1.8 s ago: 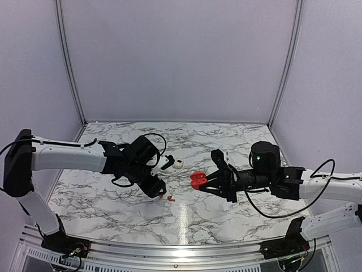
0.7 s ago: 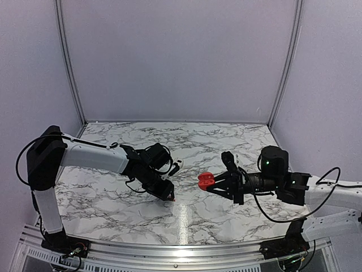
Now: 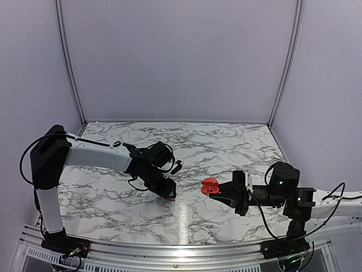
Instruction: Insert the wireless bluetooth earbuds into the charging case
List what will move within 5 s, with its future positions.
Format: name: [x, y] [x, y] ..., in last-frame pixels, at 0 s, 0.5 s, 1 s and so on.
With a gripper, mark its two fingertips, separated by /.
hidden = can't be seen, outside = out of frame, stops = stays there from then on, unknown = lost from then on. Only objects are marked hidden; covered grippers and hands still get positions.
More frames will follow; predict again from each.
red charging case: [210, 187] [210, 185] [210, 184] [212, 182] [211, 182] [211, 182] [211, 182] [211, 182] [210, 181] [207, 179] [199, 175]
red earbud: [171, 199] [171, 199] [171, 199] [171, 199] [171, 199] [170, 199] hidden hidden hidden [163, 187] [167, 157]
robot's left gripper: [167, 193]/[175, 197] [173, 189]/[181, 193] [163, 196]/[172, 200] [169, 197]/[178, 200] [169, 194]/[177, 198] [166, 194]/[173, 197] [168, 194]/[173, 197] [166, 196]/[171, 199] [167, 196]/[170, 198] [163, 178]/[165, 180] [165, 149]/[168, 151]
robot's right gripper: [210, 196]/[210, 192] [210, 193]/[211, 190] [210, 192]/[211, 189] [212, 190]/[212, 187] [211, 190]/[212, 187] [210, 191]/[211, 188] [211, 191]/[211, 187] [210, 191]/[211, 187] [210, 190]/[211, 187] [206, 187]/[207, 184] [198, 182]/[199, 180]

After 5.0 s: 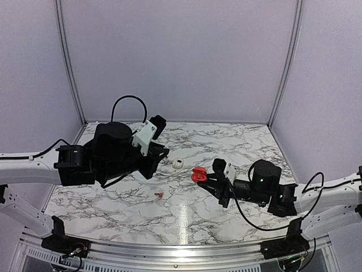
red charging case: [199, 175] [191, 173] [184, 171] [183, 171] [183, 171] [183, 171] [183, 169] [184, 168] [183, 166] [182, 165] [181, 169]
red earbud: [167, 156] [173, 160] [178, 163] hidden hidden hidden hidden hidden hidden [182, 167] [181, 170]
robot's left gripper: [164, 149]/[167, 151] [175, 159]/[178, 162] [178, 162]/[181, 165] [180, 164]/[183, 167] [181, 165]/[184, 168] [181, 166]/[184, 169] [181, 164]/[185, 168] [182, 165]/[187, 170] [180, 160]/[187, 168] [175, 153]/[190, 170] [163, 144]/[179, 162]
robot's right gripper: [198, 183]/[200, 181] [186, 176]/[187, 174] [182, 179]/[183, 177] [181, 179]/[182, 177] [181, 179]/[182, 177] [181, 178]/[182, 176] [181, 176]/[182, 174] [181, 175]/[183, 173] [181, 174]/[183, 172] [181, 173]/[182, 171] [181, 177]/[182, 175]

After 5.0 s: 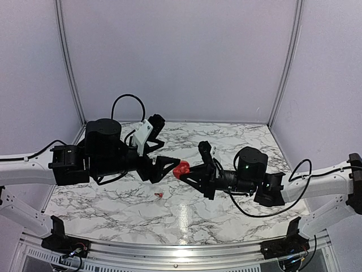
red charging case: [181, 169] [179, 176] [179, 177] [179, 177] [179, 177] [179, 179] [184, 178] [199, 174] [208, 172] stops
red earbud: [181, 170] [179, 175] [179, 176] hidden hidden hidden [187, 176] [199, 173] [209, 171] stops
robot's left gripper: [164, 145]/[179, 163] [173, 160]/[184, 180] [172, 162]/[184, 179] [172, 162]/[185, 179] [173, 159]/[186, 179] [171, 157]/[184, 174] [171, 158]/[184, 176] [147, 164]/[162, 179] [149, 181]/[155, 194] [154, 184]/[159, 197] [150, 178]/[157, 189]
robot's right gripper: [181, 177]/[182, 175] [179, 184]/[180, 181] [179, 186]/[180, 184] [180, 185]/[180, 183] [180, 185]/[180, 183] [179, 187]/[180, 184] [179, 188]/[180, 185] [203, 178]/[204, 176] [208, 179]/[209, 177] stops

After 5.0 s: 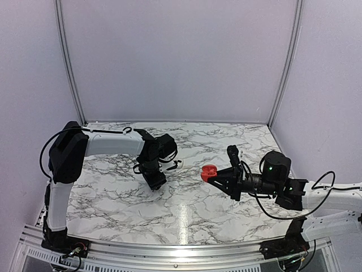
red charging case: [209, 173] [209, 173] [209, 172] [210, 171] [210, 168] [203, 166] [197, 163] [196, 159] [194, 160] stops
red earbud: [209, 172] [209, 172] [209, 171] [211, 170] [210, 168] [203, 165] [197, 163] [196, 160] stops
red earbud: hidden hidden [141, 181] [139, 180] [145, 174] [162, 164] [177, 156] [183, 159] hidden hidden hidden
robot's left gripper: [149, 177]/[157, 189] [138, 174]/[148, 180] [137, 176]/[143, 179] [138, 177]/[141, 178] [142, 163]/[145, 165] [162, 147]/[166, 149] [175, 147]/[179, 150] [184, 151]/[187, 154] [186, 152]/[190, 154] [187, 152]/[190, 155] [189, 153]/[192, 156]
robot's right gripper: [209, 180]/[210, 178] [209, 180]/[210, 178] [209, 179]/[210, 177] [209, 177]/[210, 175] [210, 174]/[212, 172] [200, 171]/[202, 169] [196, 171]/[197, 168] [193, 167]/[195, 165] [191, 167]/[193, 164] stops

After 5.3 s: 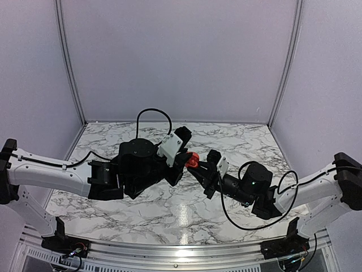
red charging case: [192, 160] [191, 158] [191, 157] [191, 160] [189, 174] [187, 185] [187, 187] [188, 187] [187, 185] [187, 181] [188, 175]
red earbud: [193, 161] [193, 159] [193, 158] hidden [191, 175] [190, 187] [190, 188] hidden hidden hidden hidden
red earbud: hidden hidden hidden hidden [186, 174] [184, 186] [185, 188] hidden hidden hidden hidden
robot's left gripper: [188, 152]/[190, 155] [189, 152]/[191, 154] [185, 148]/[192, 155] [176, 136]/[189, 147] [163, 143]/[178, 167] [173, 168]/[180, 196] [182, 180]/[185, 206] [184, 184]/[186, 207] [187, 186]/[189, 206] [167, 164]/[178, 194] [147, 147]/[167, 167]
robot's right gripper: [188, 168]/[190, 166] [188, 165]/[190, 163] [188, 165]/[190, 162] [188, 164]/[190, 162] [188, 181]/[189, 177] [190, 193]/[189, 190] [189, 193]/[188, 191] [191, 193]/[190, 191] [190, 195]/[190, 193] [194, 172]/[195, 170] [195, 167]/[196, 166]

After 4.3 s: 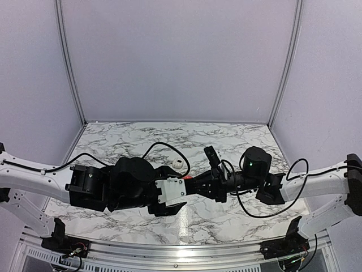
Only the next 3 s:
red charging case: [186, 183] [188, 177] [189, 172] [191, 166] stops
robot's left gripper: [180, 176]/[185, 203] [149, 145]/[169, 167] [144, 150]/[165, 168] [138, 147]/[160, 164] [133, 145]/[155, 159] [124, 138]/[145, 142] [117, 158]/[136, 157]
robot's right gripper: [188, 186]/[188, 185] [198, 164]/[199, 163] [191, 168]/[193, 168] [191, 168]/[193, 168] [193, 162]/[205, 161] [211, 142]/[226, 140] [227, 155]/[243, 152]

